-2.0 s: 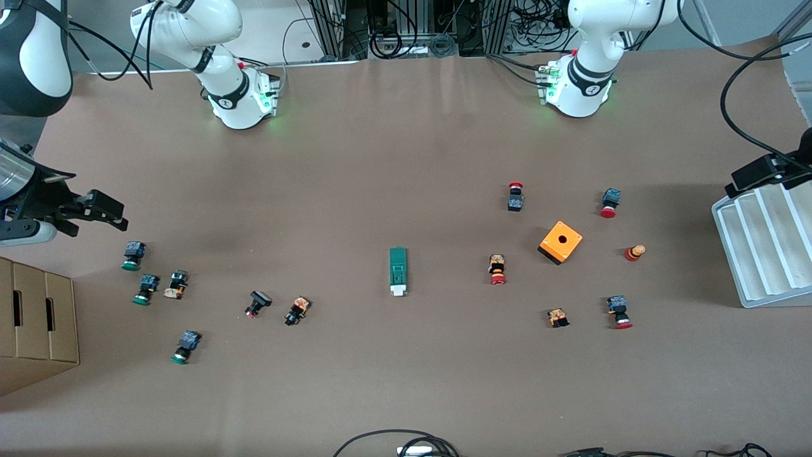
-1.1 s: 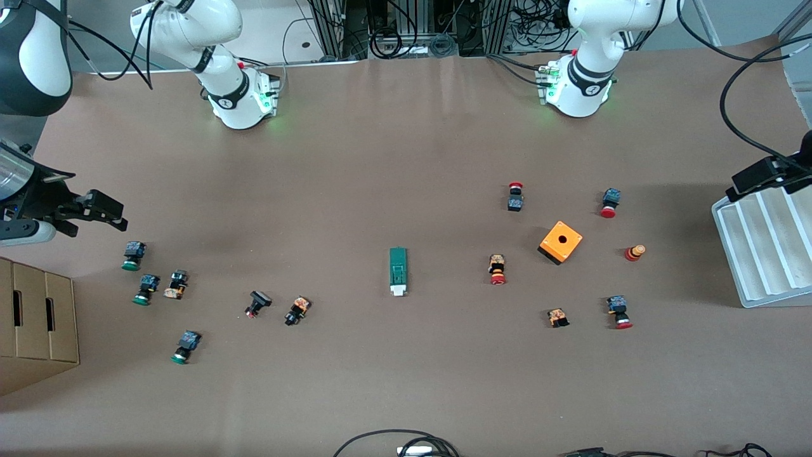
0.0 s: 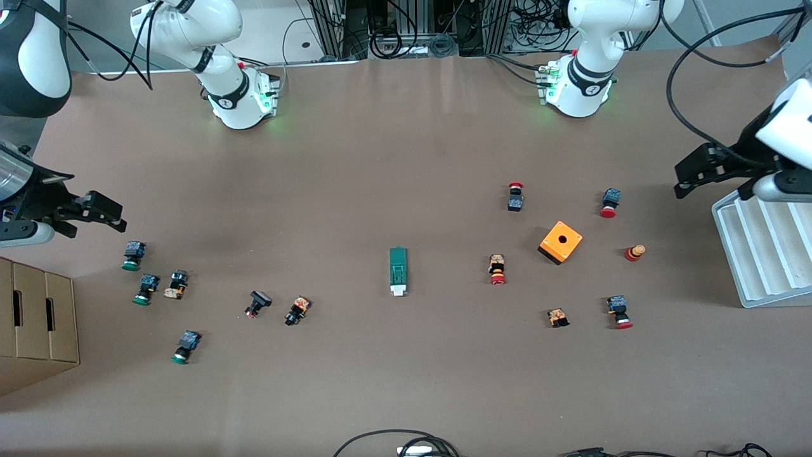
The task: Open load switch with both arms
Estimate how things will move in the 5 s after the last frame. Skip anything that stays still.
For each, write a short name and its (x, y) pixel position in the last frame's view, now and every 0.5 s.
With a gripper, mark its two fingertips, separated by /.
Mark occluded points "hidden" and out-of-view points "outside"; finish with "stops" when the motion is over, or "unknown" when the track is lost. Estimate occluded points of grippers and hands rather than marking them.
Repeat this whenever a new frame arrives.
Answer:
robot's left gripper: (679, 194)/(737, 195) (670, 205)/(729, 208) (633, 201)/(693, 208) (569, 175)/(630, 174) (464, 123)/(523, 116) (406, 115)/(459, 107) (378, 143)/(424, 133) (375, 182)/(416, 174) (370, 215)/(408, 211) (369, 232)/(406, 232) (377, 241)/(412, 240)
robot's right gripper: (78, 233)/(123, 228) (78, 234)/(123, 229) (78, 234)/(123, 229) (77, 236)/(122, 231) (75, 236)/(121, 231) (75, 237)/(120, 232) (72, 239)/(117, 235) (59, 248)/(105, 246) (86, 262)/(129, 260) (142, 267)/(181, 270) (211, 277)/(244, 291)

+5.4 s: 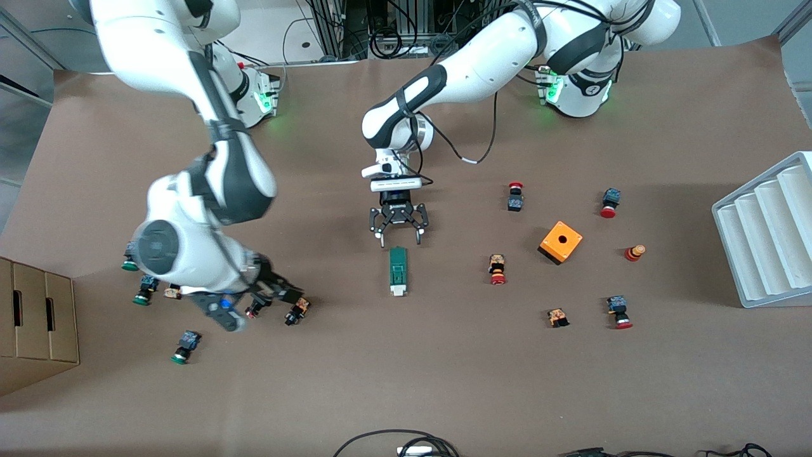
robot's left gripper: (384, 249)/(417, 246) (388, 256)/(420, 251) (385, 261)/(418, 255) (383, 262)/(416, 257) (381, 264)/(414, 260) (380, 267)/(412, 262) (380, 266)/(412, 261) (379, 257)/(411, 252) (382, 257)/(412, 251) (387, 258)/(407, 254) (388, 258)/(407, 254)
robot's right gripper: (271, 271)/(300, 293) (329, 262)/(351, 290) (366, 262)/(377, 296) (369, 266)/(377, 300) (390, 270)/(391, 305) (401, 280)/(396, 314) (406, 283)/(401, 307) (406, 282)/(403, 300) stops

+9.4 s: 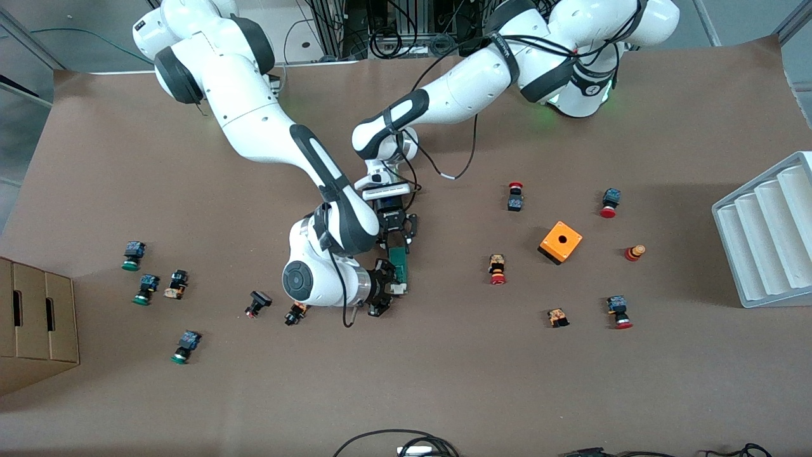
robot's right gripper: (398, 284)/(397, 295) (399, 284)/(397, 295) (404, 282)/(401, 296) (404, 284)/(402, 294) (404, 283)/(403, 289) (403, 281)/(402, 287) (401, 279)/(401, 285) (400, 275)/(400, 279) (400, 272)/(400, 276) (400, 267)/(400, 271) (400, 264)/(400, 268)

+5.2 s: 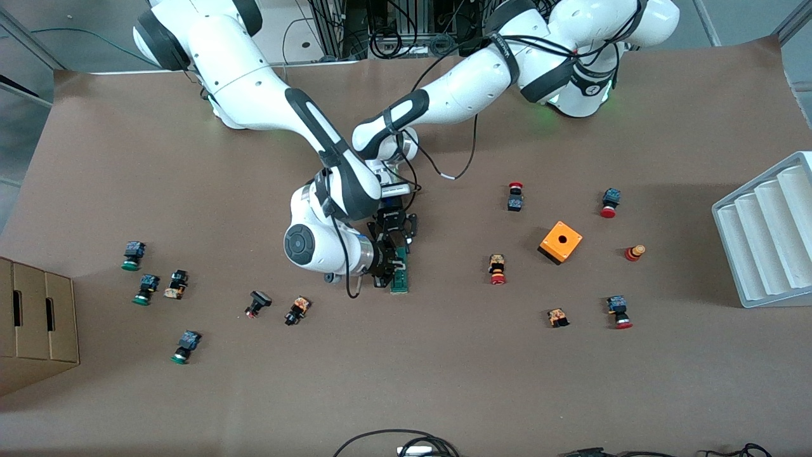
robot's left gripper: (389, 258)/(407, 254) (389, 258)/(407, 255) (389, 258)/(407, 255) (384, 257)/(409, 252) (377, 255)/(409, 249) (374, 252)/(406, 245) (359, 240)/(394, 232) (350, 233)/(389, 225) (349, 223)/(392, 216) (364, 216)/(409, 210) (378, 218)/(427, 216)
robot's right gripper: (401, 262)/(400, 266) (402, 254)/(402, 258) (402, 254)/(401, 258) (388, 253)/(387, 276) (351, 248)/(361, 283) (255, 240)/(280, 267) (134, 246)/(174, 254) (57, 234)/(103, 233) (64, 233)/(110, 231) (64, 237)/(111, 234) (72, 240)/(118, 237)

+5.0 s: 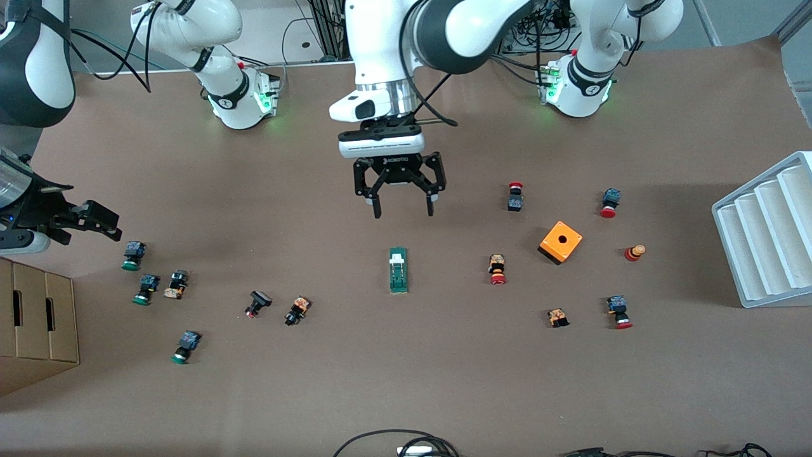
robot's left gripper: (379, 218)/(428, 216) (417, 224)/(473, 226) (453, 233)/(513, 239) (506, 245)/(566, 245) (544, 251)/(600, 244) (587, 262)/(641, 256) (644, 260)/(697, 255) (670, 262)/(721, 254) (701, 251)/(753, 243) (715, 239)/(768, 232) (718, 239)/(771, 231)

